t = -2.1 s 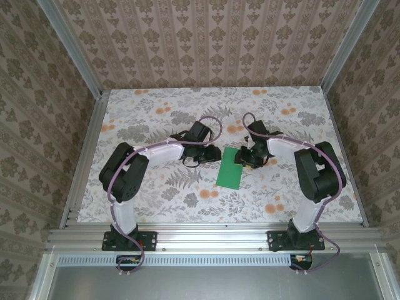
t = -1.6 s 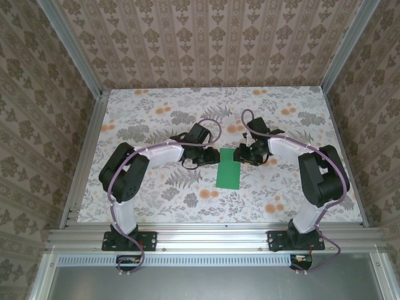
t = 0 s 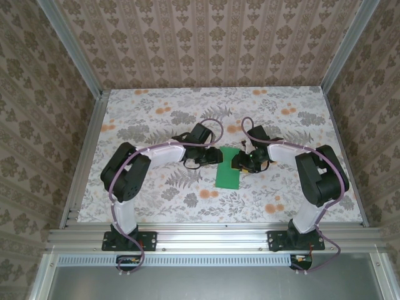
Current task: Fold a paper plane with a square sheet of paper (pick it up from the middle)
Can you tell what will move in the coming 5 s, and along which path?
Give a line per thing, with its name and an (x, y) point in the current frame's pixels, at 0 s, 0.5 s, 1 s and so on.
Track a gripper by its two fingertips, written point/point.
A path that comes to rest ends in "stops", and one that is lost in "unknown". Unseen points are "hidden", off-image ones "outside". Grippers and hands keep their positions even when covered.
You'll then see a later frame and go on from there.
robot's left gripper: (213, 161)/(220, 160) (214, 165)/(222, 164) (217, 169)/(225, 168) (214, 174)/(223, 172) (214, 181)/(223, 180) (218, 180)/(226, 178) (218, 175)/(226, 172) (220, 170)/(225, 168) (220, 166)/(226, 164) (224, 163)/(224, 163) (225, 160)/(225, 160)
robot's right gripper: (233, 168)/(240, 170) (233, 168)/(240, 170) (233, 168)/(240, 170) (233, 168)/(239, 170) (233, 168)/(239, 170) (233, 168)/(239, 170) (233, 168)/(239, 170) (233, 168)/(239, 170) (233, 168)/(240, 170) (234, 167)/(241, 170) (227, 176)/(237, 173)

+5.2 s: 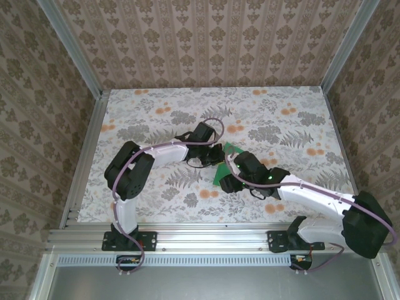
green paper sheet: (229, 166) (229, 166) (229, 166) (228, 165) (227, 163) (212, 167) (203, 175) (210, 161) (217, 167) (217, 169) (218, 172)
robot's left gripper: (224, 161)/(225, 161) (224, 161)/(225, 161) (224, 161)/(224, 161) (221, 162)/(226, 160) (195, 157)/(205, 153) (185, 159)/(195, 155) (189, 167)/(193, 166) (182, 171)/(187, 169) (183, 169)/(188, 167) (196, 174)/(196, 174) (202, 180)/(202, 180)
robot's right gripper: (222, 182)/(233, 176) (215, 181)/(226, 173) (223, 178)/(226, 176) (224, 177)/(224, 177) (217, 178)/(217, 178) (216, 168)/(216, 168) (211, 183)/(211, 183) (216, 166)/(216, 166) (222, 173)/(222, 173) (211, 179)/(211, 179) (211, 183)/(211, 183)

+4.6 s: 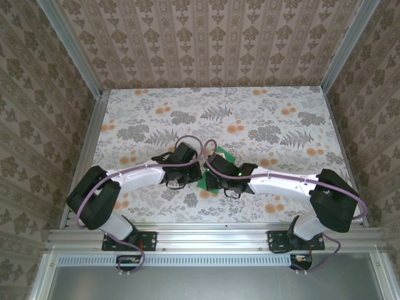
robot's left gripper: (199, 176)/(199, 176) (202, 180)/(203, 180) (204, 179)/(204, 179) stops
robot's right gripper: (210, 179)/(210, 179) (211, 184)/(211, 184) (214, 181)/(214, 181) (219, 180)/(219, 180) (221, 177)/(221, 177) (222, 177)/(223, 176) (222, 176)/(223, 176) (224, 176)/(225, 175) (226, 175)/(226, 175) stops

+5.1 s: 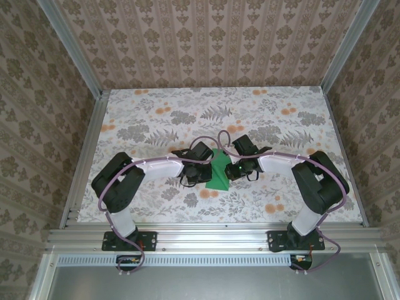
robot's left gripper: (206, 179)/(206, 179) (207, 179)/(207, 179) (202, 178)/(205, 178) (207, 169)/(208, 169) (217, 163)/(217, 163) (215, 167)/(215, 167) (213, 165)/(214, 165) (210, 165)/(211, 165) (212, 164)/(213, 163) (219, 168)/(220, 168) (217, 172)/(218, 172)

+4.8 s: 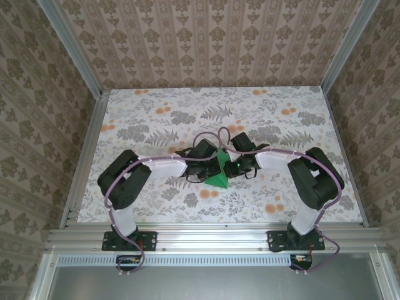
robot's right gripper: (226, 173)/(227, 173) (226, 173)/(227, 173) (226, 173)/(227, 173) (226, 173)/(226, 173) (224, 173)/(229, 172) (224, 174)/(224, 174) (221, 182)/(221, 182) (222, 185)/(222, 185) (222, 185)/(223, 185) (225, 187)/(226, 188) (228, 190)/(229, 190)

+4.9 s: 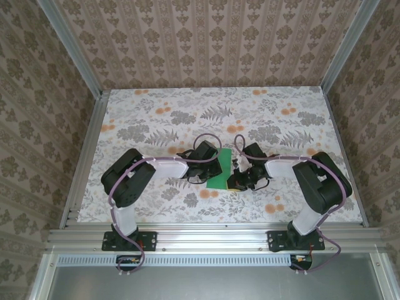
robot's left gripper: (218, 172)/(218, 171) (218, 172)/(218, 171) (218, 172)/(219, 171) (218, 172)/(219, 171) (219, 173)/(220, 173) (219, 173)/(220, 173) (219, 173)/(220, 173) (220, 172)/(221, 171) (223, 180)/(223, 180) stops
robot's right gripper: (227, 189)/(228, 189) (231, 188)/(232, 188) (222, 181)/(223, 182) (222, 184)/(224, 184) (225, 187)/(227, 188) (230, 193)/(232, 193) (227, 188)/(228, 189) stops

